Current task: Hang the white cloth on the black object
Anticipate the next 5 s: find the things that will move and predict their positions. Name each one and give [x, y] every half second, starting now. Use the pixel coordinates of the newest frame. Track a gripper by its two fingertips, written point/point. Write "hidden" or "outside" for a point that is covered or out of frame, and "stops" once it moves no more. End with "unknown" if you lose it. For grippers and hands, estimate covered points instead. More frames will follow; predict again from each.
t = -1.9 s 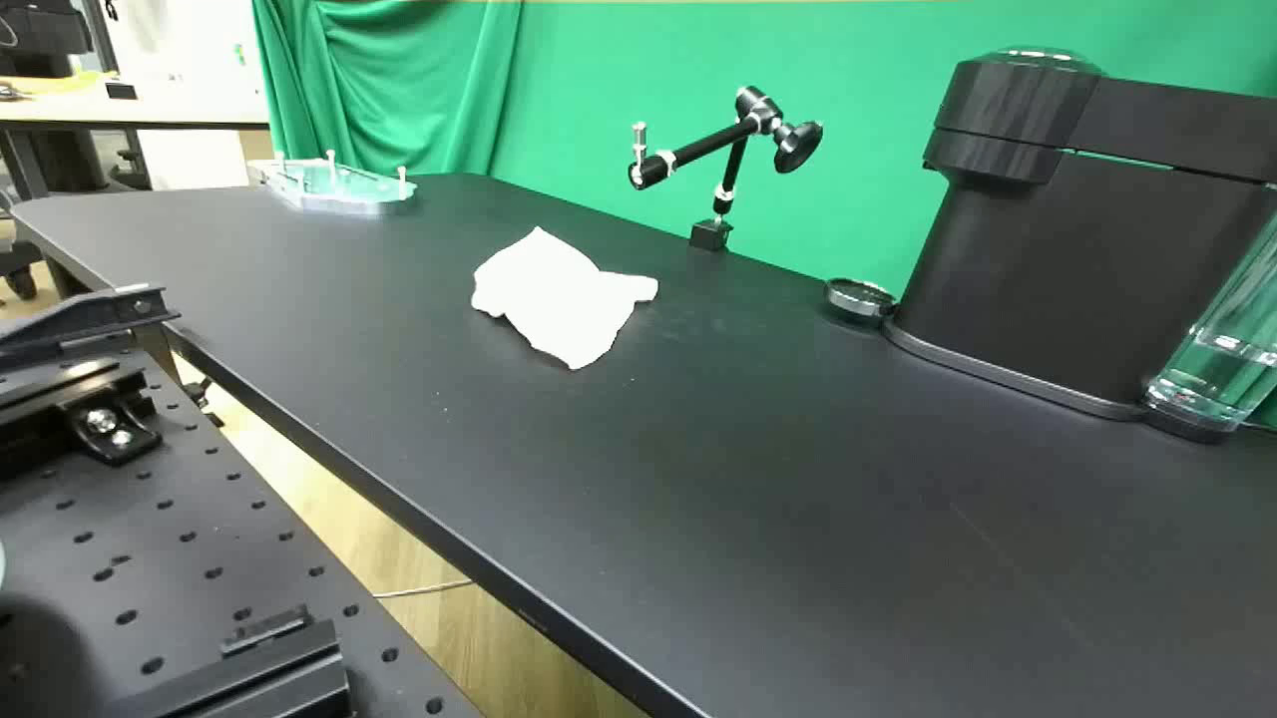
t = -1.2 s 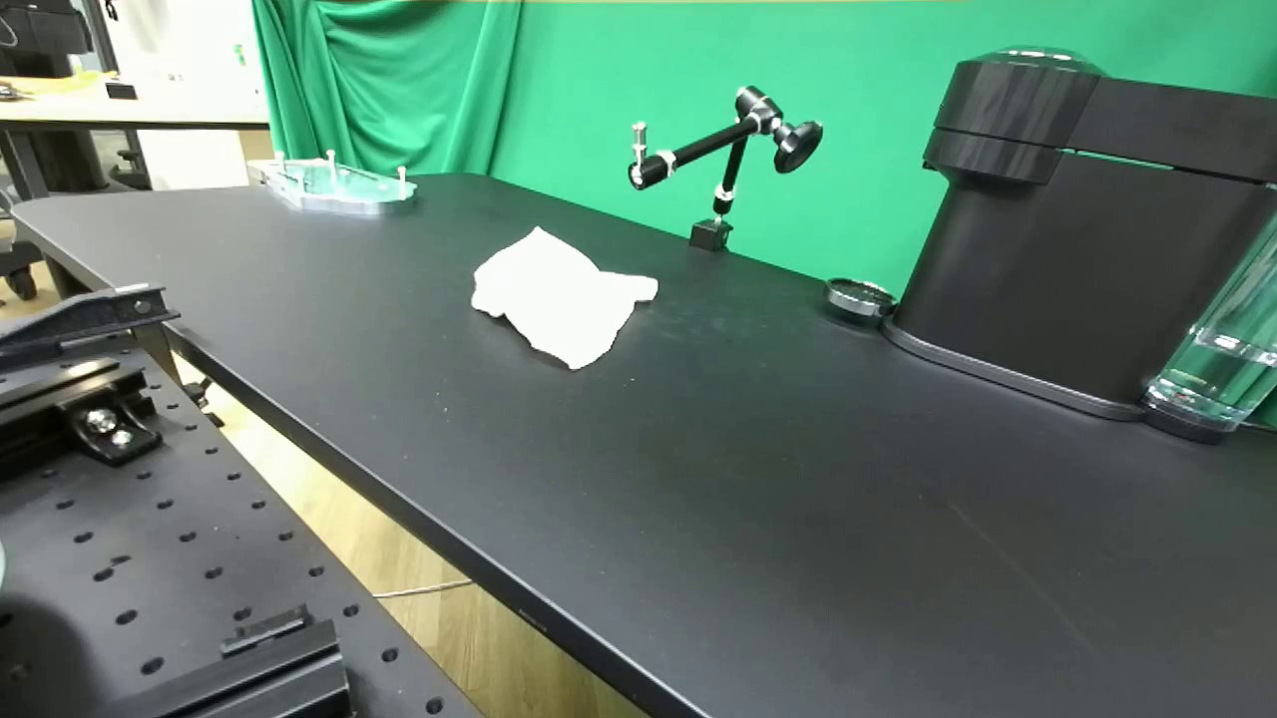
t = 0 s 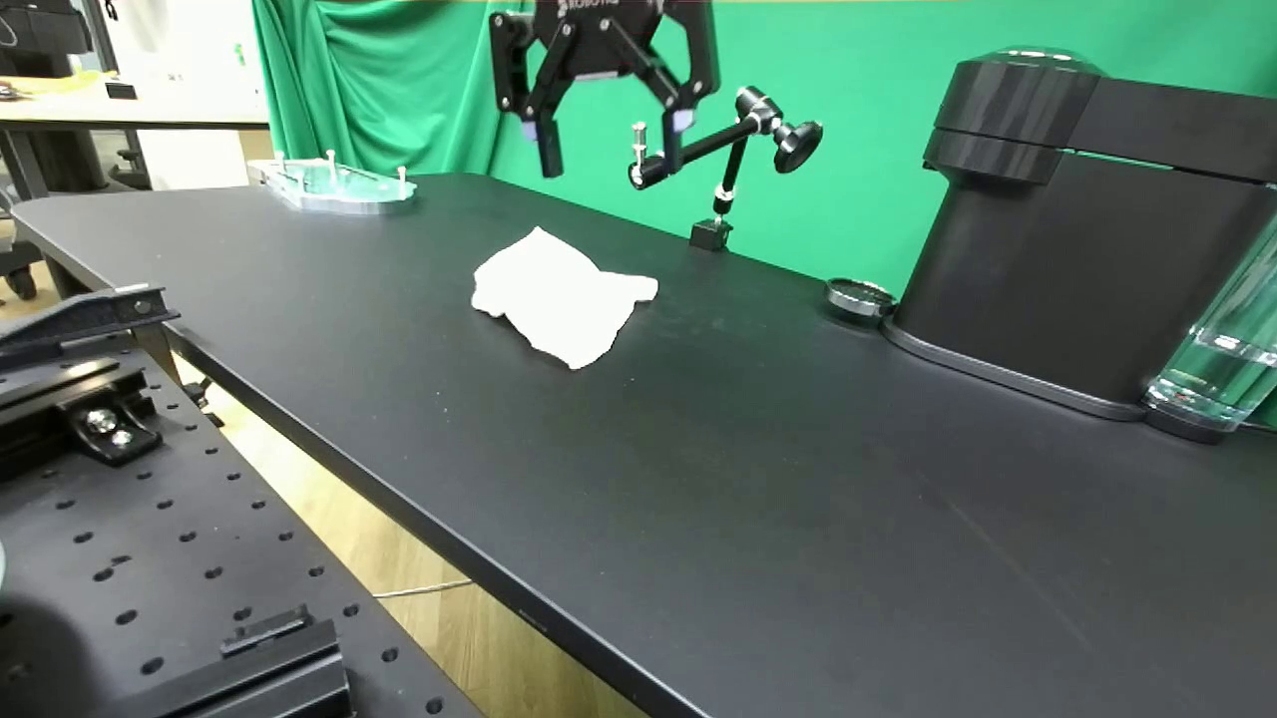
white cloth: [561, 297] [561, 297] [561, 297] [561, 297] [561, 297] [561, 297] [562, 301] [572, 296] [579, 252] [584, 199] [589, 146]
gripper: [671, 167]/[560, 171] [568, 280]/[469, 268] [530, 309]/[435, 295] [530, 310]/[435, 296] [558, 287]/[466, 277] [610, 259]/[524, 260] [566, 298]/[495, 295] [550, 298]/[523, 296] [543, 271]/[539, 271] [567, 205]/[563, 205] [603, 87]/[599, 88]

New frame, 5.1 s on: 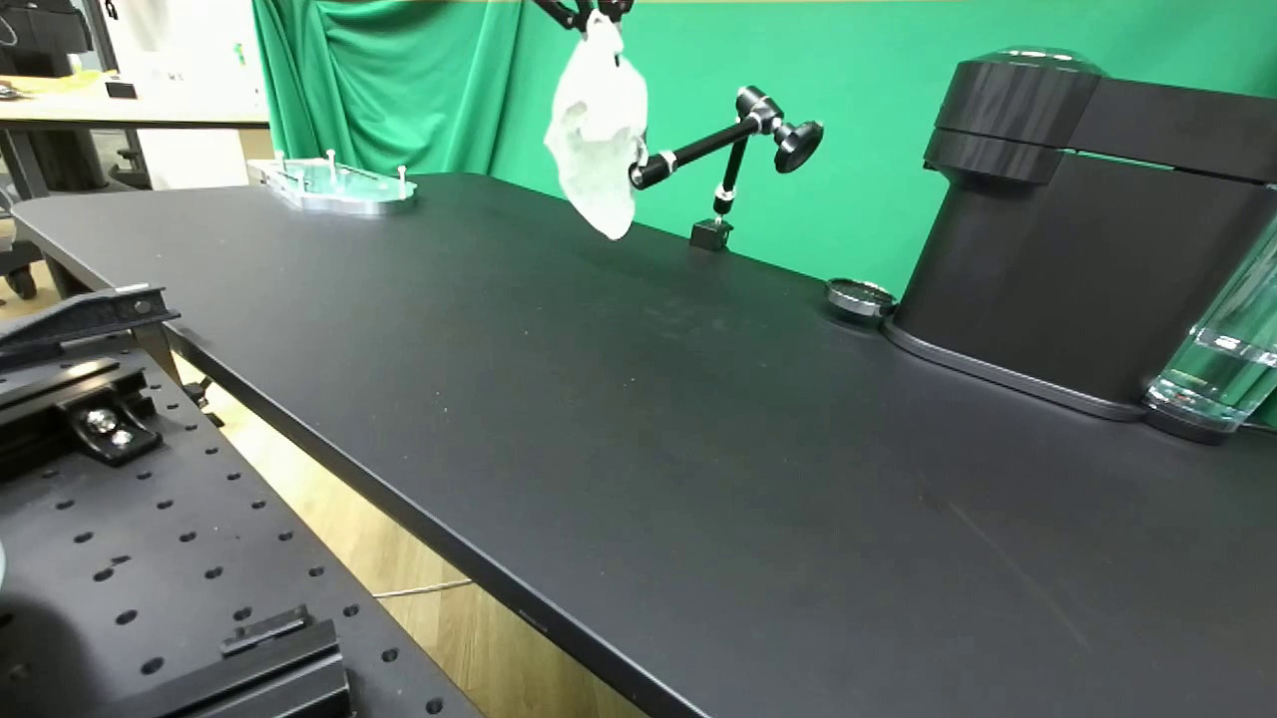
white cloth: [597, 126] [671, 90] [683, 140] [682, 163] [668, 175] [681, 219] [717, 276] [728, 293] stops
gripper: [614, 68]/[609, 69] [706, 35]/[701, 37] [712, 130]/[707, 131] [690, 149]/[685, 150] [670, 156]/[665, 157] [663, 181]/[634, 183] [678, 169]/[609, 175] [751, 146]/[664, 167] [809, 208]/[717, 209] [806, 214]/[715, 213] [820, 204]/[731, 204]

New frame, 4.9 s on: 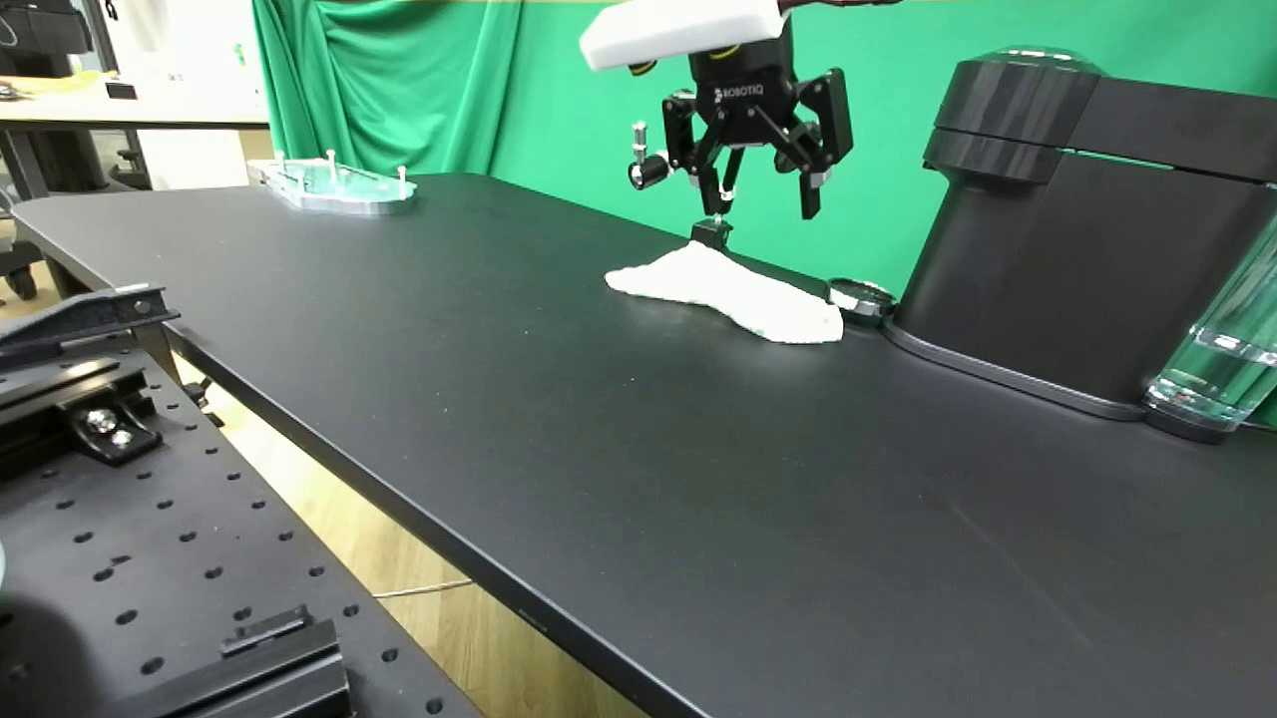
white cloth: [728, 293] [728, 293] [728, 293] [728, 293] [728, 293] [728, 293] [728, 288] [725, 260] [721, 235] [717, 223] [705, 219]
gripper: [807, 213]/[717, 211] [872, 202]/[782, 205] [831, 290]/[753, 284] [806, 313]/[737, 297] [799, 319]/[732, 301] [775, 333]/[742, 321] [766, 312]/[765, 312] [756, 227]/[755, 226] [714, 165]/[713, 165] [710, 160]/[709, 159] [729, 77]/[728, 77]

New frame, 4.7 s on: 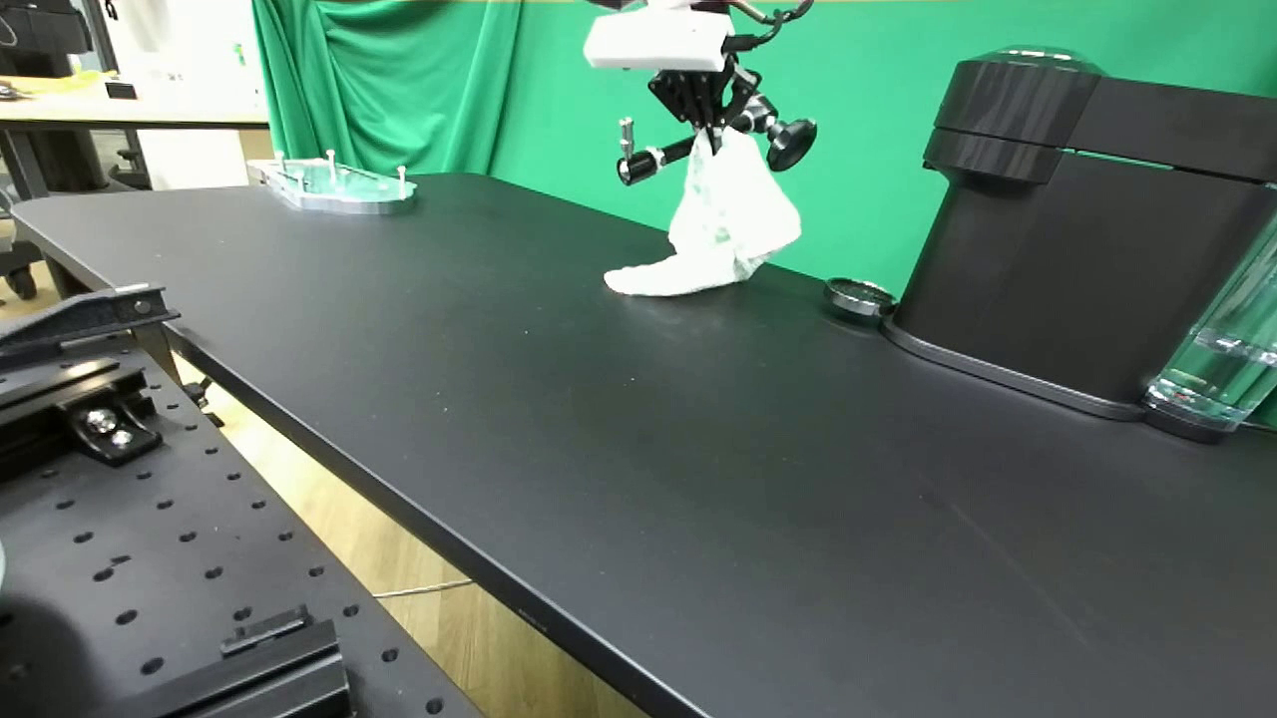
white cloth: [716, 219] [700, 218] [684, 217] [667, 216] [674, 215] [671, 208] [663, 209] stops
gripper: [713, 150]/[712, 150] [732, 39]/[731, 39] [676, 44]/[674, 45] [652, 120]/[651, 120] [641, 129]/[640, 129] [612, 137]/[611, 137] [595, 183]/[593, 183] [589, 212]/[579, 213] [595, 215]/[555, 218] [586, 196]/[529, 203] [562, 199]/[503, 211]

